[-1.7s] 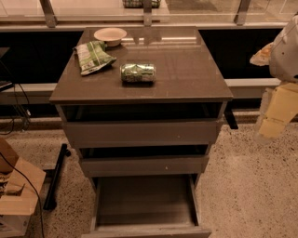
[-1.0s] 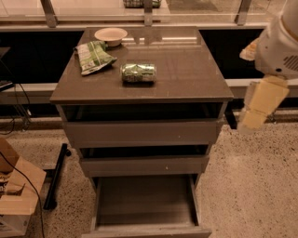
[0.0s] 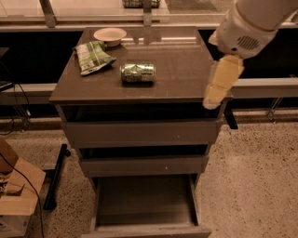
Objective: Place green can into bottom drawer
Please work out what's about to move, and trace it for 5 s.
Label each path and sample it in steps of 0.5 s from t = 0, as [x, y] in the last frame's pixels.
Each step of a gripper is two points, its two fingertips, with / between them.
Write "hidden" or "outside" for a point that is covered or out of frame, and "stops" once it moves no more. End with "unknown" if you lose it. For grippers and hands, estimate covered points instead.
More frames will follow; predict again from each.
robot gripper: [210, 106]/[210, 41] [185, 103]/[185, 41] [163, 97]/[164, 42] [145, 92]/[146, 46] [135, 93]/[136, 53] [134, 93]/[137, 57] [136, 91]/[138, 63] [138, 89]/[139, 68] [139, 87]/[140, 67] [140, 85]/[142, 63] [142, 82]/[143, 59]

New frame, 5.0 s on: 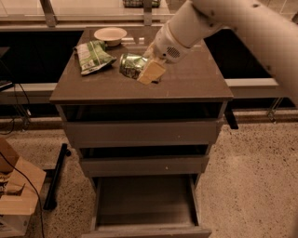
green can: [141, 68] [143, 77] [146, 86] [149, 98] [153, 120] [152, 124] [153, 139] [154, 158] [155, 173] [156, 180] [152, 184]
robot gripper: [142, 82]/[143, 59] [143, 92]/[145, 69] [145, 101]/[148, 78] [148, 113]/[151, 89] [150, 133]/[155, 112] [150, 138]/[154, 116] [151, 152]/[155, 131] [152, 172]/[156, 151] [153, 186]/[158, 166] [153, 192]/[158, 173] [149, 194]/[155, 177]

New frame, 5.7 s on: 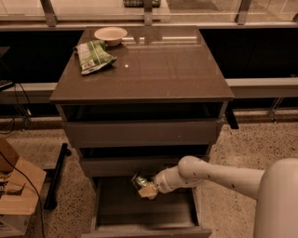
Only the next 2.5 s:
green can: [144, 186] [145, 191] [146, 198] [148, 204] [148, 207] [148, 208]
robot gripper: [141, 195]/[147, 180] [141, 199]/[147, 185] [142, 205]/[149, 193] [143, 209]/[150, 199] [143, 212]/[150, 202] [143, 212]/[150, 203]

